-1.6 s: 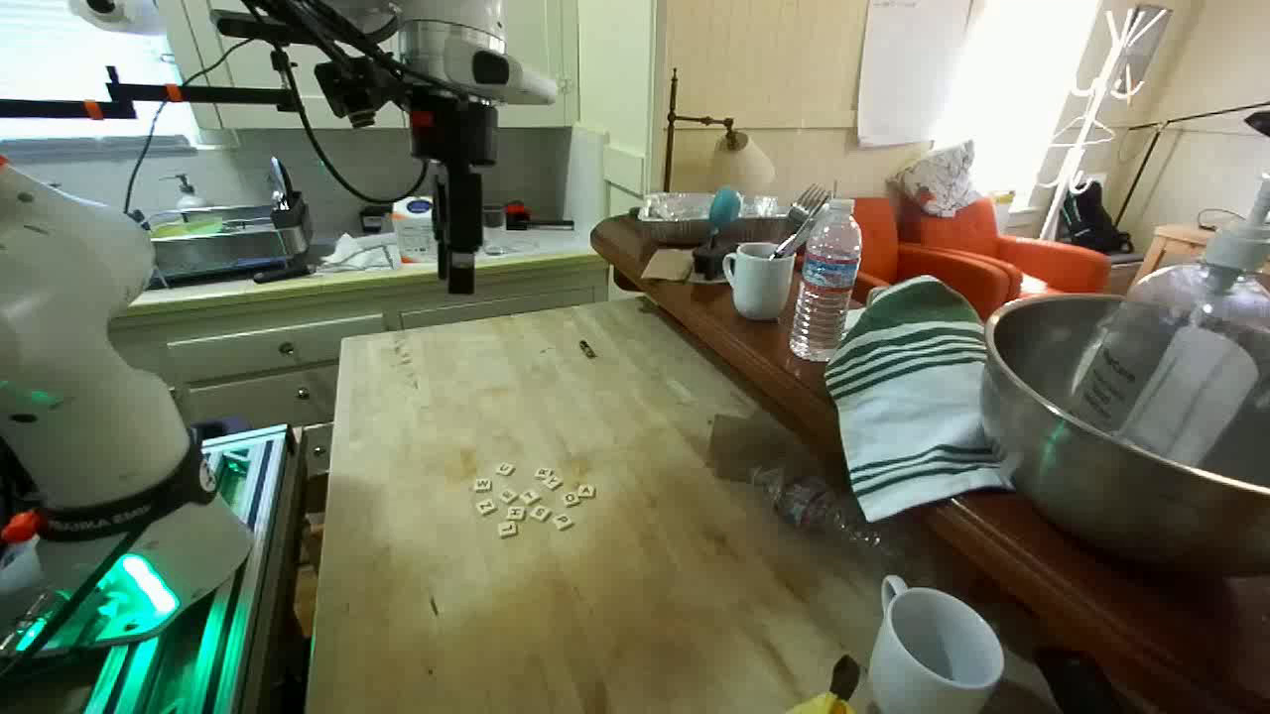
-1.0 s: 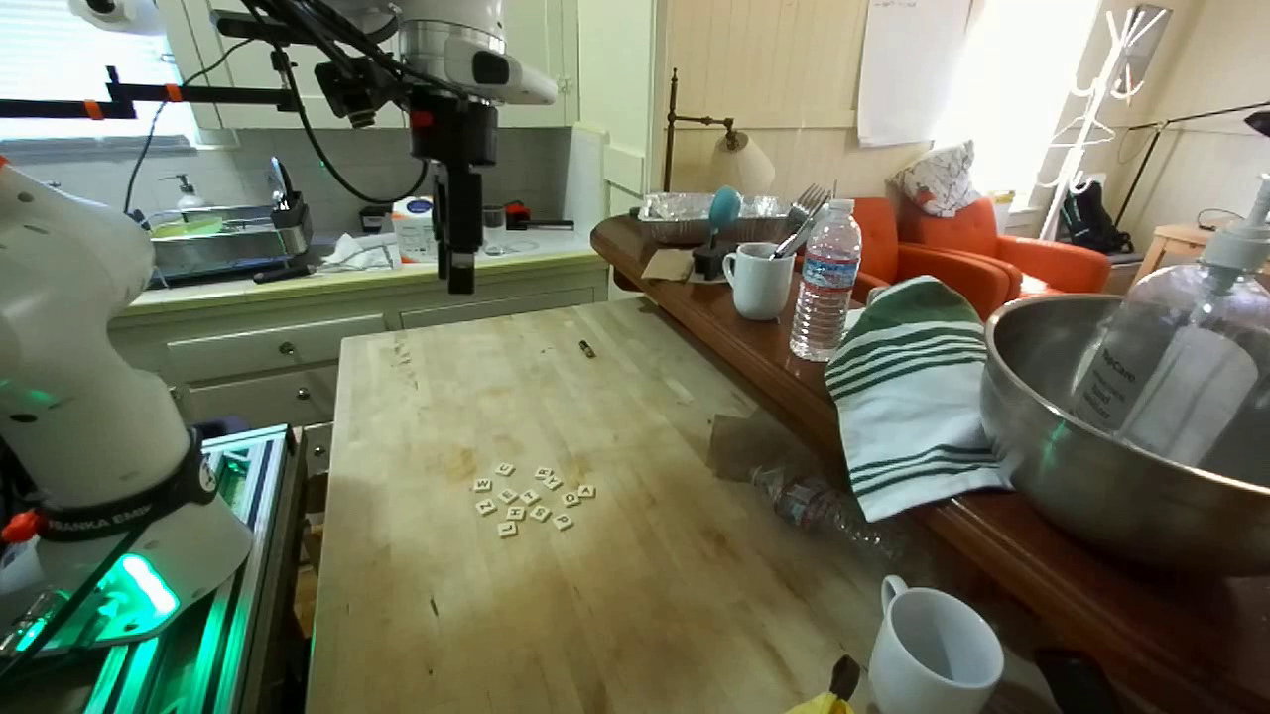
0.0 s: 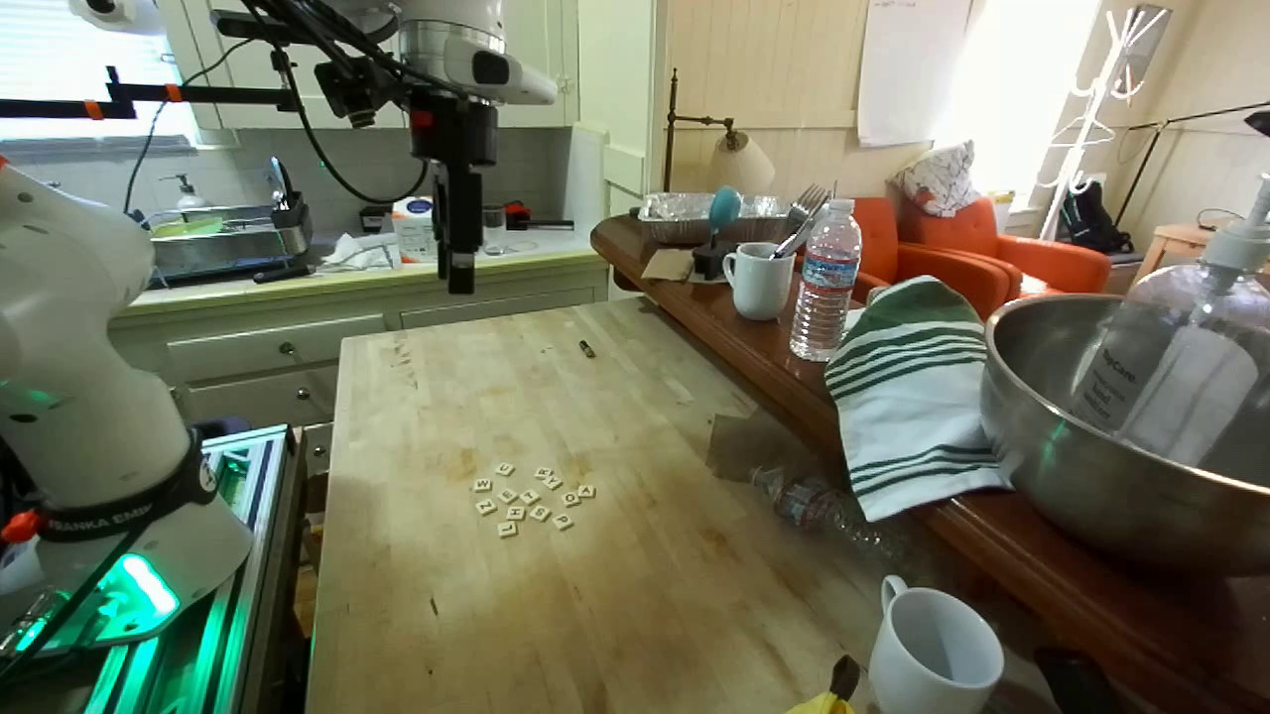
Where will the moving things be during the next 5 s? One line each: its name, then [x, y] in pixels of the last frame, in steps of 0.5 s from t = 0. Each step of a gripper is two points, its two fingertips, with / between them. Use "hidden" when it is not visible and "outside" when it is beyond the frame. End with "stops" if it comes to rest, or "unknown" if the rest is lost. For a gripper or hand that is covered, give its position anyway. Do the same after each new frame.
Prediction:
gripper: [461, 296]/[450, 282] [461, 296]/[450, 282] [461, 296]/[450, 282] [476, 290]/[460, 278] [478, 288]/[461, 277] [501, 294]/[481, 274] [489, 332]/[471, 305] [493, 342]/[473, 315] [491, 344]/[470, 317] [491, 397]/[469, 364] [522, 443]/[488, 406]

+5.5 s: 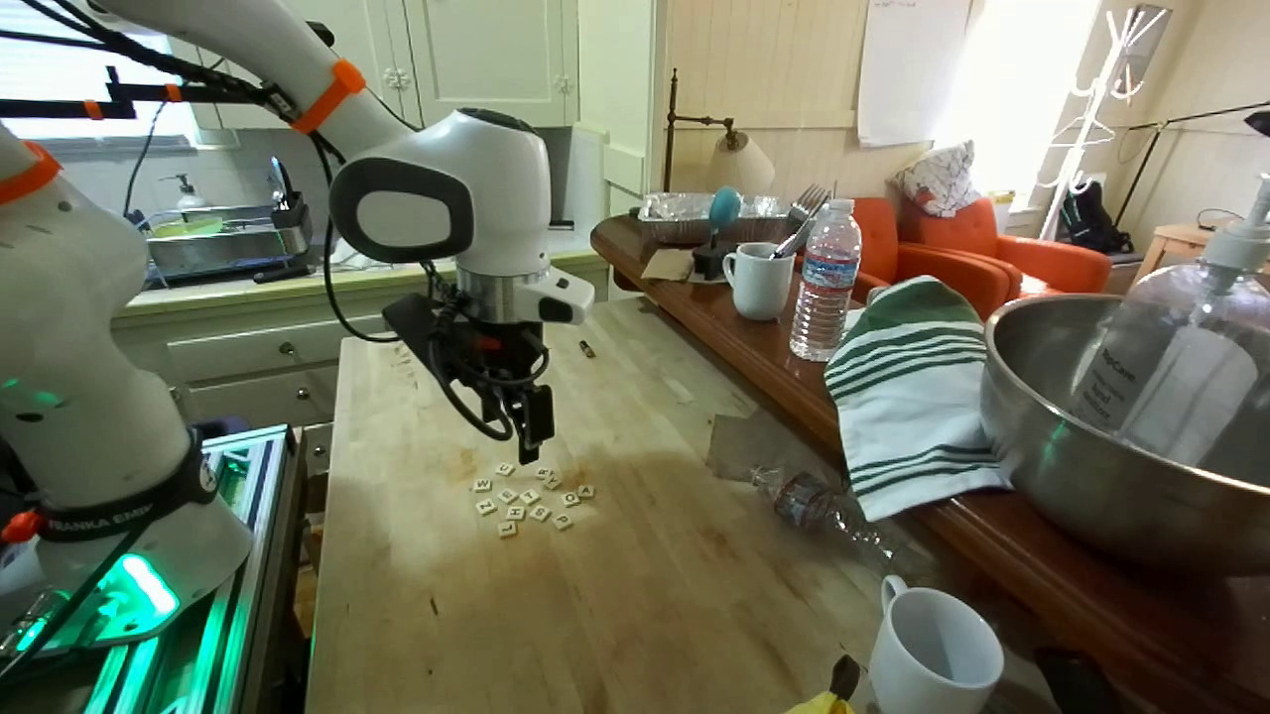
cream letter tile: [528, 496] [528, 496] [528, 496] [528, 496] [528, 498] [528, 498] [532, 497] [536, 497] [541, 496] [549, 495] [558, 494]
gripper: [528, 461]/[493, 423] [525, 470]/[488, 434] [530, 480]/[509, 467] [534, 489]/[533, 488] [540, 496]/[540, 496] [541, 496]/[541, 496] [538, 497]/[538, 497] [536, 495]/[535, 495] [541, 495]/[541, 495] [551, 495]/[550, 495] [559, 493]/[559, 492]

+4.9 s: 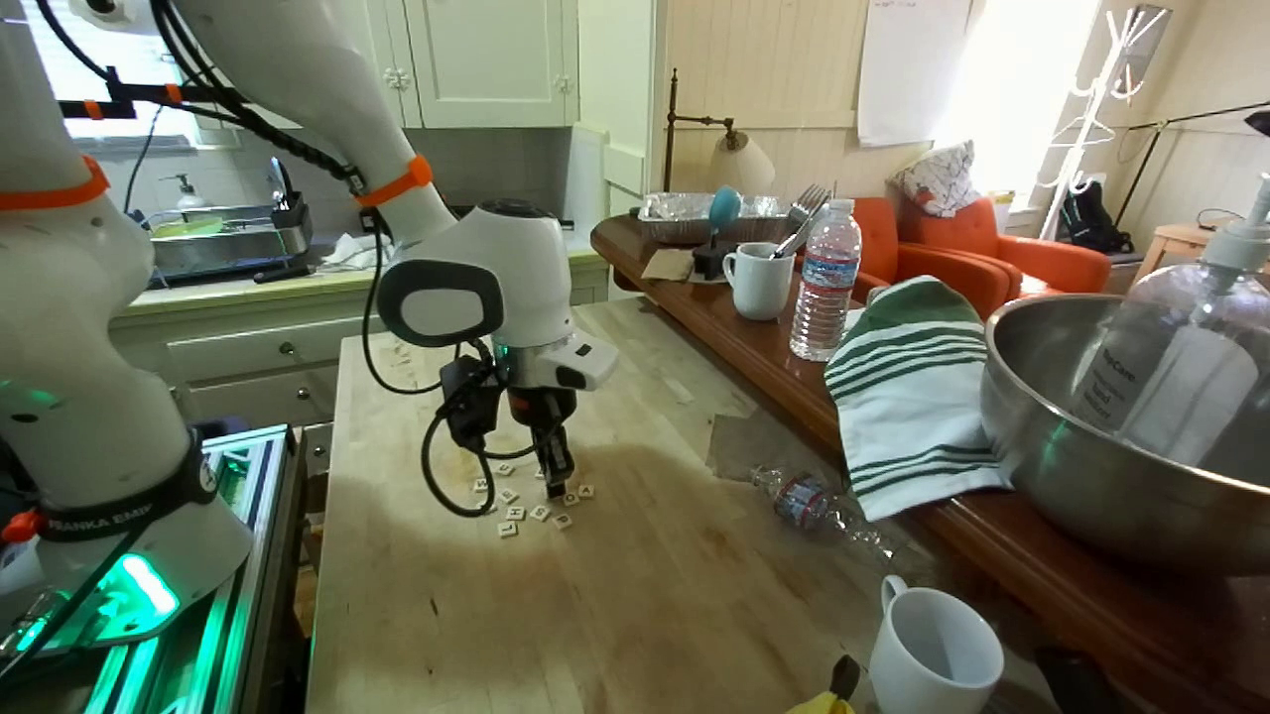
cream letter tile: [556, 494] [565, 494] [572, 497] [582, 502] [592, 505] [602, 510] stops
cream letter tile marked O: [569, 498] [575, 500] [582, 503] [590, 510] [602, 513] [613, 518] [619, 521] stops
gripper: [556, 494]/[556, 493] [567, 493]/[567, 492] [574, 498]/[575, 497] [583, 507]/[583, 507] [595, 508]/[595, 508] [606, 513]/[606, 513] [612, 519]/[612, 519] [613, 520]/[613, 519] [600, 497]/[600, 496] [565, 478]/[566, 477] [531, 467]/[531, 467]

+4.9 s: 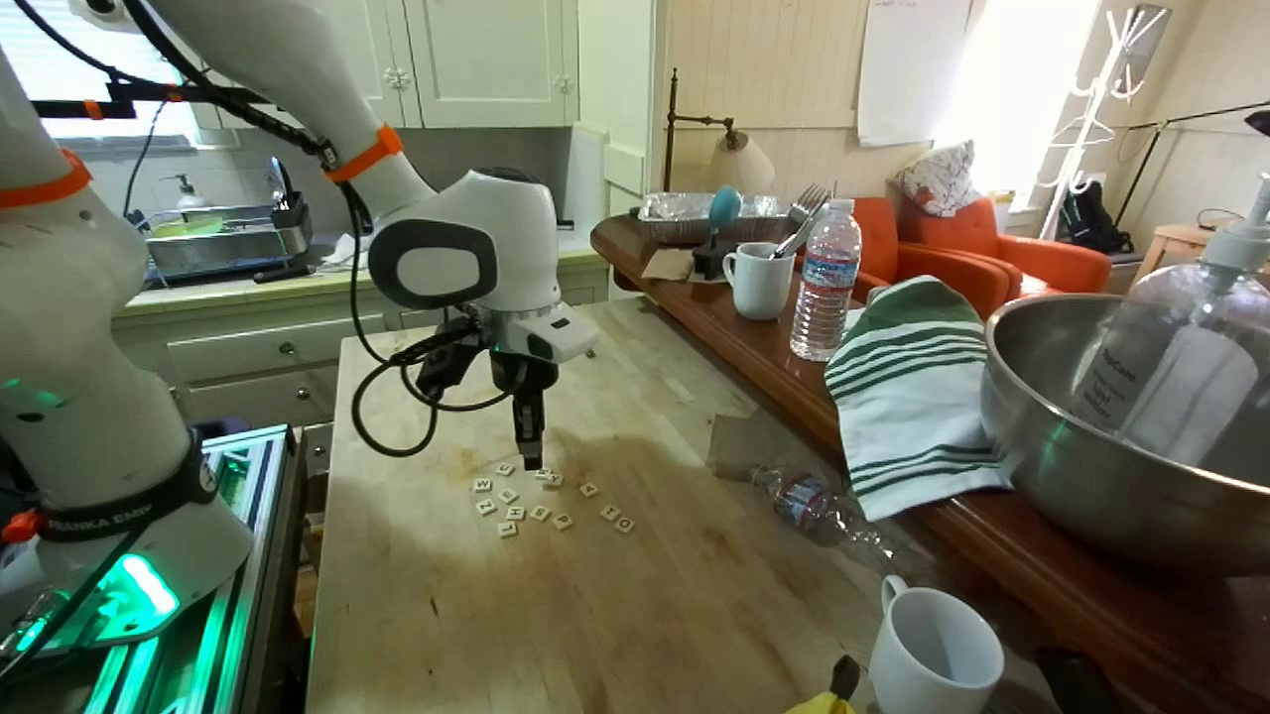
gripper: [535, 468]/[535, 467] [528, 465]/[528, 465] [524, 461]/[524, 461] [522, 461]/[521, 461] [510, 466]/[509, 465] [495, 472]/[495, 471] [473, 481]/[473, 481] [463, 492]/[463, 491] [471, 482]/[471, 482] [480, 480]/[480, 479] [489, 480]/[489, 480]

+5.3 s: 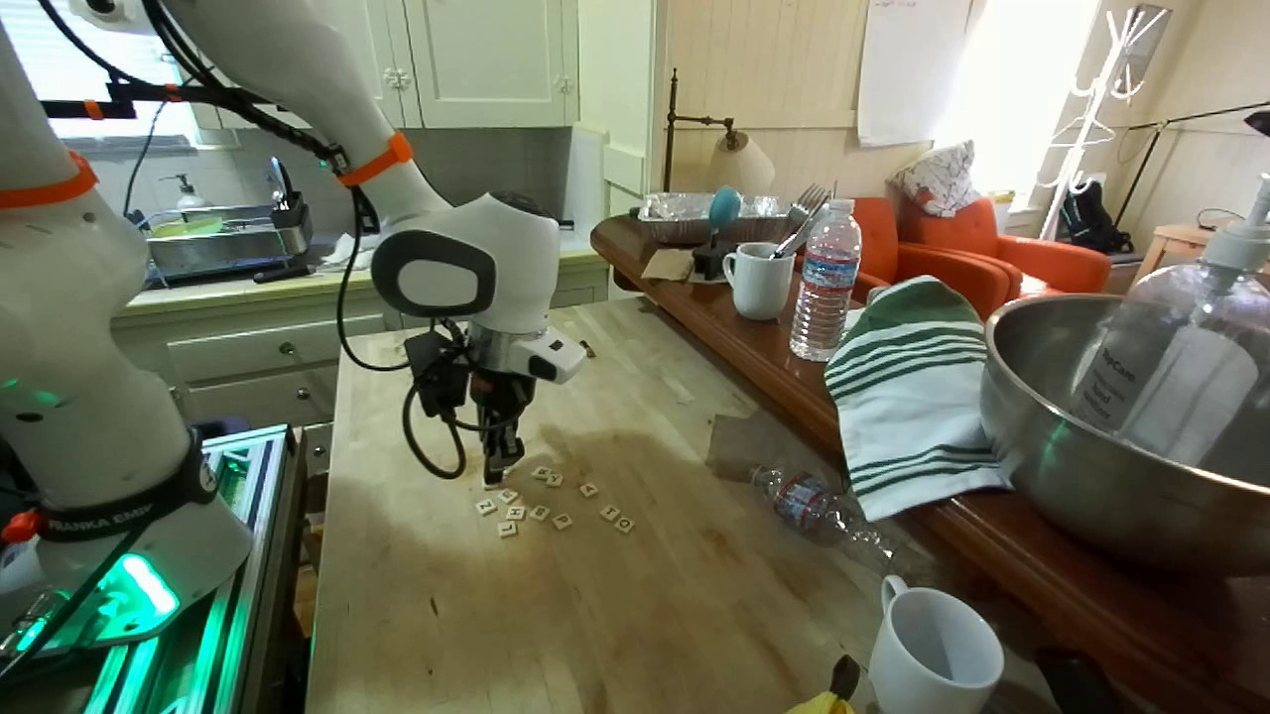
cream letter tile: [494, 484] [524, 480] [543, 488] [560, 496] [577, 506] [588, 520] [600, 534] [615, 544] [634, 543] [642, 538] [643, 535]
gripper: [493, 481]/[493, 480] [526, 477]/[526, 476] [543, 484]/[543, 483] [558, 494]/[558, 493] [579, 502]/[579, 501] [594, 521]/[594, 520] [598, 539]/[598, 538] [614, 544]/[614, 543] [635, 543]/[635, 542] [643, 536]/[643, 536] [644, 535]/[644, 534]

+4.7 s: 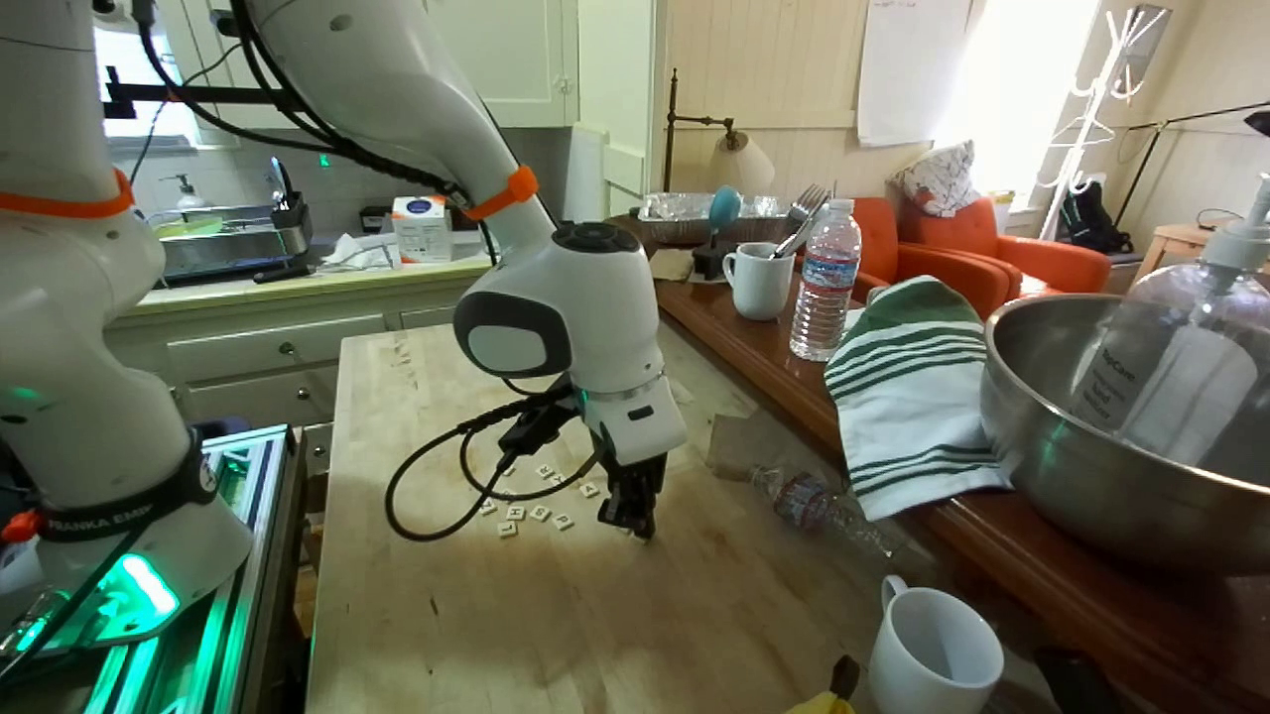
cream letter tile: [643, 535] [643, 535] [642, 534] [640, 531] [639, 530] [639, 530] [634, 526] [626, 520] stops
gripper: [644, 534]/[644, 534] [644, 535]/[644, 534] [643, 535]/[644, 534] [640, 528]/[640, 528] [637, 526]/[638, 525] [637, 526]/[638, 525] [634, 523]/[635, 522] [625, 515]/[625, 514] [635, 512]/[635, 511] [621, 499]/[621, 498] [598, 496]/[598, 496]

